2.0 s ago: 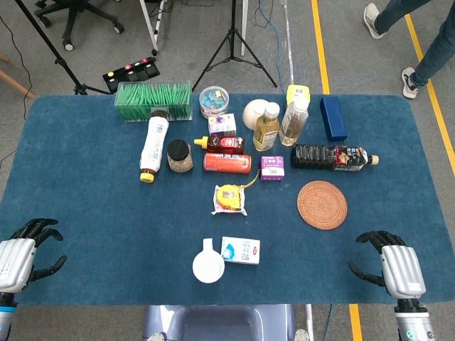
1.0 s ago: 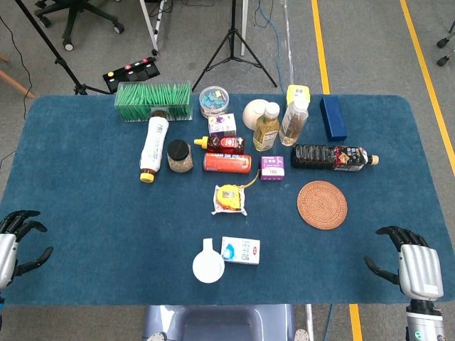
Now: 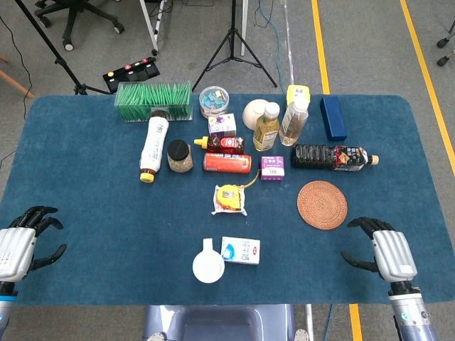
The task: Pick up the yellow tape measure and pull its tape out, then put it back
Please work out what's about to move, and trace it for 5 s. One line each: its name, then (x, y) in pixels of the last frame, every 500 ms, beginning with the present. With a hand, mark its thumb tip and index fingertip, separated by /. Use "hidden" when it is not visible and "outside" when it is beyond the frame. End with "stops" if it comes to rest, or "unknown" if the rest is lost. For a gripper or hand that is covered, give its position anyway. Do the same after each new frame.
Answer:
left robot hand: (65, 245)/(62, 228) (77, 236)/(75, 218) (85, 228)/(83, 210) (88, 227)/(87, 209) (82, 227)/(80, 210) (79, 229)/(77, 211) (76, 229)/(74, 211) (69, 229)/(66, 211) (65, 228)/(63, 210) (63, 229)/(60, 211) (61, 228)/(57, 210)
right robot hand: (341, 253)/(348, 226) (302, 242)/(299, 211) (262, 234)/(253, 198) (248, 229)/(238, 190) (250, 226)/(239, 188) (245, 231)/(232, 193) (235, 232)/(220, 193) (234, 223)/(220, 185) (235, 215)/(220, 175) (238, 216)/(215, 184) (237, 216)/(215, 186)

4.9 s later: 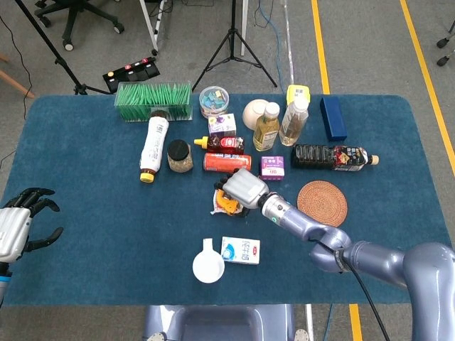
yellow tape measure: (228, 201) (227, 202) (227, 201) (228, 198) (238, 196) (234, 201) stops
right robot hand: (238, 216)/(215, 185) (233, 215)/(211, 187) (233, 214)/(210, 189) (232, 211)/(213, 184) (242, 208)/(225, 180) (238, 213)/(219, 183) (235, 212)/(216, 181) (236, 212)/(212, 174) (240, 211)/(216, 173) (250, 205)/(231, 170) (254, 207)/(241, 182)

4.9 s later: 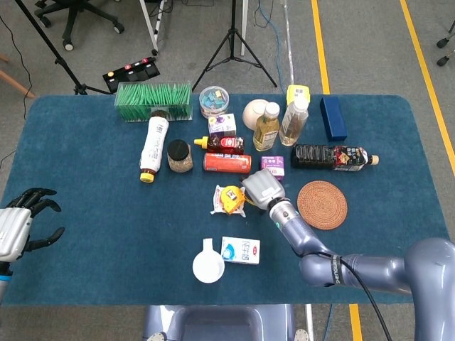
left robot hand: (63, 228)/(60, 211) (65, 229)/(62, 211) (63, 230)/(60, 212) (63, 230)/(60, 212) (61, 231)/(58, 213) (55, 231)/(50, 214) stops
right robot hand: (253, 206)/(241, 180) (256, 209)/(243, 190) (252, 214)/(240, 195) (251, 218)/(236, 193) (249, 219)/(224, 183) (244, 216)/(211, 181) (242, 214)/(211, 182) (241, 214)/(213, 184) (241, 214)/(217, 187) (240, 213)/(220, 187) (240, 211)/(223, 184)

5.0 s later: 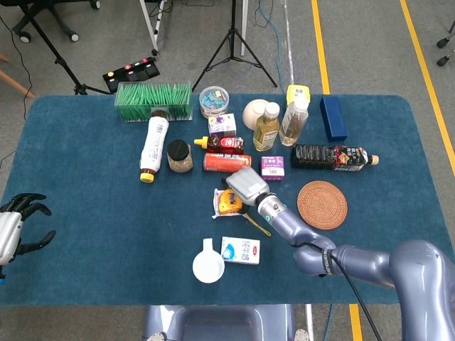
yellow tape measure: (230, 202) (230, 202) (231, 200) (232, 196) (231, 192) (224, 187) (216, 184) (210, 185) (204, 187) stops
left robot hand: (55, 232)/(50, 215) (67, 224)/(64, 207) (103, 219)/(102, 201) (135, 213)/(135, 194) (154, 206)/(153, 186) (162, 199)/(161, 175) (175, 199)/(175, 168) (185, 200)/(185, 167) (189, 200)/(189, 168) (193, 203)/(193, 168) (195, 201)/(194, 167)
right robot hand: (240, 211)/(223, 184) (240, 215)/(225, 185) (239, 213)/(228, 183) (240, 211)/(232, 179) (238, 207)/(233, 174) (230, 203)/(225, 170) (221, 200)/(218, 167) (216, 201)/(211, 168) (210, 203)/(205, 170) stops

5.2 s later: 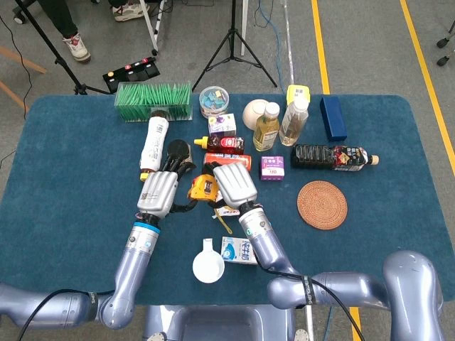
yellow tape measure: (204, 188) (207, 186) (208, 185) (208, 184) (210, 183) (214, 187) (221, 190) (230, 188) (243, 186) (257, 185) (257, 186)
left robot hand: (196, 200)/(195, 167) (192, 193)/(191, 165) (189, 187)/(188, 178) (188, 188)/(186, 185) (187, 188)/(185, 185) (175, 189)/(172, 186) (153, 186)/(151, 183) (136, 185)/(134, 183) (119, 182)/(117, 179) (93, 178)/(91, 175) (77, 176)/(75, 173)
right robot hand: (210, 203)/(205, 170) (212, 202)/(208, 169) (213, 200)/(208, 168) (213, 200)/(209, 167) (215, 199)/(210, 166) (220, 202)/(214, 170) (227, 205)/(220, 173) (237, 203)/(230, 171) (250, 201)/(243, 169) (263, 200)/(257, 168) (264, 201)/(258, 169)

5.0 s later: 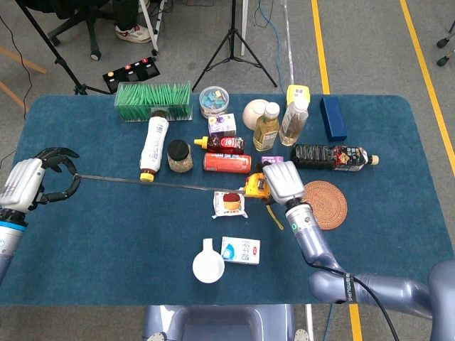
yellow tape measure: (257, 186) (251, 186) (239, 187) (225, 189) (226, 187) (223, 191) (227, 195) (228, 199) stops
left robot hand: (77, 176)/(75, 173) (119, 180)/(117, 177) (159, 185)/(157, 182) (186, 189)/(184, 186) (192, 195)/(193, 183) (180, 198)/(183, 152) (142, 194)/(140, 150) (125, 193)/(120, 149) (119, 193)/(114, 149) (107, 193)/(102, 169) (84, 195)/(78, 188)
right robot hand: (264, 201)/(258, 169) (257, 201)/(251, 169) (245, 202)/(240, 170) (230, 204)/(226, 172) (231, 202)/(227, 170) (229, 205)/(224, 174) (235, 208)/(227, 177) (236, 211)/(226, 180) (237, 212)/(225, 177) (247, 201)/(239, 170) (274, 186)/(274, 166)

